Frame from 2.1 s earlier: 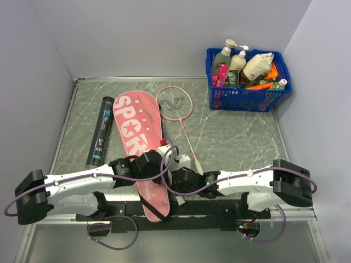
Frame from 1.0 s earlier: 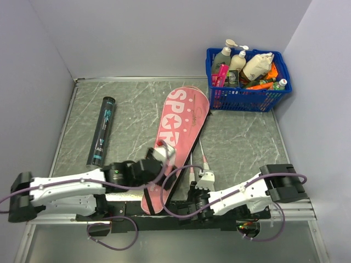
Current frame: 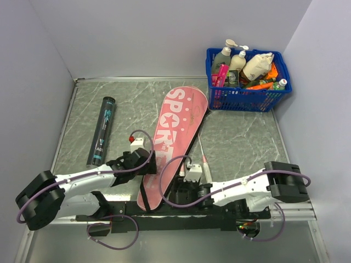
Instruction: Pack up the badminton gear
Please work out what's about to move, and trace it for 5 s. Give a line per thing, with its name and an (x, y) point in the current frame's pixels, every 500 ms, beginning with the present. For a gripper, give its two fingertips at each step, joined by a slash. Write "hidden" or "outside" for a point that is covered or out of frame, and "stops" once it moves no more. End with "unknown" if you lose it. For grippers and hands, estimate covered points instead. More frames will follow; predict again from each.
white-handled badminton racket: (184, 145) (183, 145) (183, 145) (179, 145) (175, 144) (172, 144) hidden hidden hidden hidden hidden
robot's left gripper: (138, 166)/(156, 166) (139, 167)/(153, 165) (139, 165)/(139, 165) (146, 161)/(146, 161) (147, 163)/(147, 163) (152, 168)/(152, 168) (153, 170)/(153, 170) (156, 171)/(156, 171) (156, 172)/(156, 172) (151, 176)/(153, 176) (143, 156)/(152, 155)
robot's right gripper: (172, 188)/(184, 188) (186, 188)/(195, 189) (186, 190)/(193, 191) (175, 188)/(182, 190) (167, 187)/(170, 188) (160, 186)/(162, 187) (164, 186)/(166, 187) (165, 182)/(167, 183) (158, 178)/(161, 179) (165, 177)/(170, 179) (185, 168)/(195, 170)

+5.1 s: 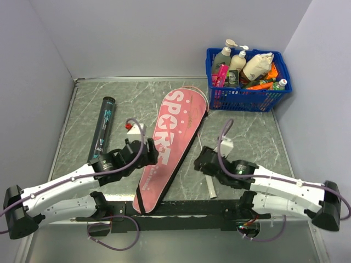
pink racket bag: (173, 140) (172, 140) (172, 140) (171, 138) (169, 135) (167, 133) stops
pink badminton racket: (200, 140) (200, 140) (200, 140) (200, 140) (200, 140) (200, 140) (199, 140) (198, 143) (197, 162) (196, 192) (193, 196)
robot's left gripper: (145, 152)/(158, 153) (159, 165)/(175, 174) (159, 172)/(173, 183) (166, 177)/(167, 178) (166, 173)/(166, 173) (154, 155)/(154, 155) stops
robot's right gripper: (196, 161)/(207, 165) (208, 150)/(220, 153) (203, 155)/(215, 157) (202, 155)/(213, 158) (200, 151)/(212, 154) (194, 136)/(203, 137) (197, 136)/(203, 137) (197, 138)/(197, 138) (195, 160)/(195, 160) (201, 193)/(201, 193) (194, 200)/(194, 200)

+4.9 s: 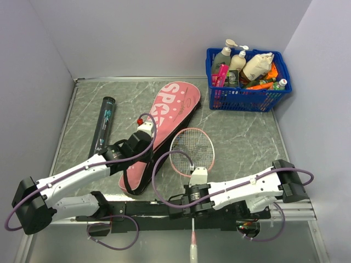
pink badminton racket: (192, 197) (195, 192) (192, 193) (186, 180) (180, 154) (179, 143) (179, 139) (179, 139) (179, 140) (176, 141) (173, 142)
robot's left gripper: (152, 153)/(152, 153) (153, 154)/(153, 154) (154, 151)/(154, 151) (155, 154)/(155, 154) (159, 160)/(159, 160) (161, 162)/(161, 162) (161, 164)/(161, 164) (162, 163)/(162, 163) (164, 162)/(164, 162) (169, 162)/(169, 162) (168, 168)/(168, 168)
robot's right gripper: (194, 201)/(194, 201) (195, 194)/(195, 194) (193, 194)/(193, 194) (186, 175)/(186, 175) (177, 144)/(177, 144) (179, 135)/(180, 135) (180, 142)/(189, 143) (179, 178)/(190, 178) (181, 180)/(184, 181) (177, 175)/(181, 176) (171, 172)/(182, 174)

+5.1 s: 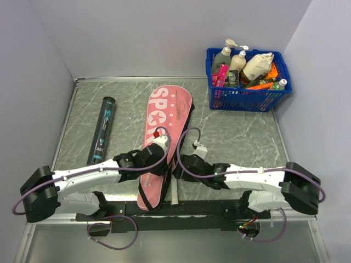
pink racket bag: (164, 138) (165, 138) (164, 138) (162, 139) (157, 138) (157, 138) (156, 138) (156, 138) (154, 137) (151, 137) (154, 139)
pink badminton racket: (172, 142) (172, 143) (171, 143) (167, 143) hidden hidden hidden (159, 142) hidden hidden hidden
robot's left gripper: (168, 168)/(168, 168) (167, 169)/(167, 169) (167, 169)/(167, 169) (166, 170)/(166, 170) (158, 169)/(165, 171) (134, 160)/(153, 159) (130, 165)/(130, 165) (133, 176)/(133, 176) (137, 177)/(137, 177) stops
robot's right gripper: (173, 172)/(184, 174) (175, 182)/(183, 184) (170, 186)/(170, 186) (163, 184)/(165, 184) (154, 183)/(156, 184) (153, 183)/(156, 183) (155, 183)/(157, 183) (156, 183)/(158, 183) (148, 183)/(151, 183) (142, 184)/(146, 185) (159, 186)/(166, 187)

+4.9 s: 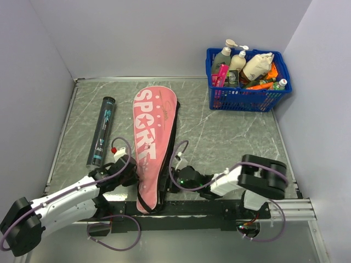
pink racket bag: (154, 139) (155, 140) (155, 140) (155, 140) (155, 140) (154, 140) (163, 144) (178, 154) (186, 157) (189, 156) (189, 156)
robot's left gripper: (139, 178)/(139, 178) (137, 171)/(138, 170) (153, 157)/(153, 156) (168, 160)/(169, 160) (167, 164)/(167, 164) (163, 168)/(164, 168) (161, 168)/(162, 168) (163, 167)/(164, 167) (158, 160)/(159, 160) (166, 167)/(167, 167) (165, 200)/(165, 200)
robot's right gripper: (152, 186)/(158, 187) (178, 176)/(188, 178) (188, 132)/(198, 136) (176, 119)/(185, 122) (171, 117)/(180, 120) (172, 117)/(172, 117) (186, 127)/(186, 127) (204, 142)/(204, 142) (215, 152)/(216, 153) (217, 152)/(223, 159) (221, 158)/(229, 165)

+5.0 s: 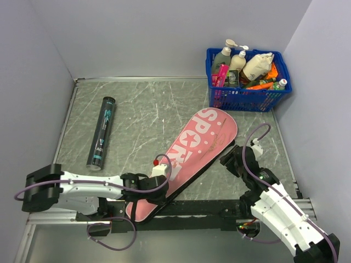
pink racket bag: (189, 156) (189, 155) (189, 155) (189, 155) (189, 155) (188, 154) (191, 146) (194, 141) (194, 140) (194, 140) (191, 139)
robot's left gripper: (165, 200)/(165, 200) (160, 184)/(161, 184) (149, 170)/(149, 170) (145, 164)/(147, 164) (140, 163)/(150, 162) (137, 161)/(149, 160) (136, 161)/(149, 160) (136, 161)/(150, 159) (154, 149)/(168, 148) (169, 146)/(181, 146) (168, 143)/(177, 142)
robot's right gripper: (221, 159)/(229, 165) (220, 160)/(228, 167) (219, 157)/(227, 163) (191, 179)/(195, 178) (174, 191)/(175, 190) (168, 181)/(168, 181) (169, 167)/(169, 167) (170, 156)/(175, 158) (212, 152)/(220, 157) (236, 153)/(243, 159) (239, 154)/(244, 159)

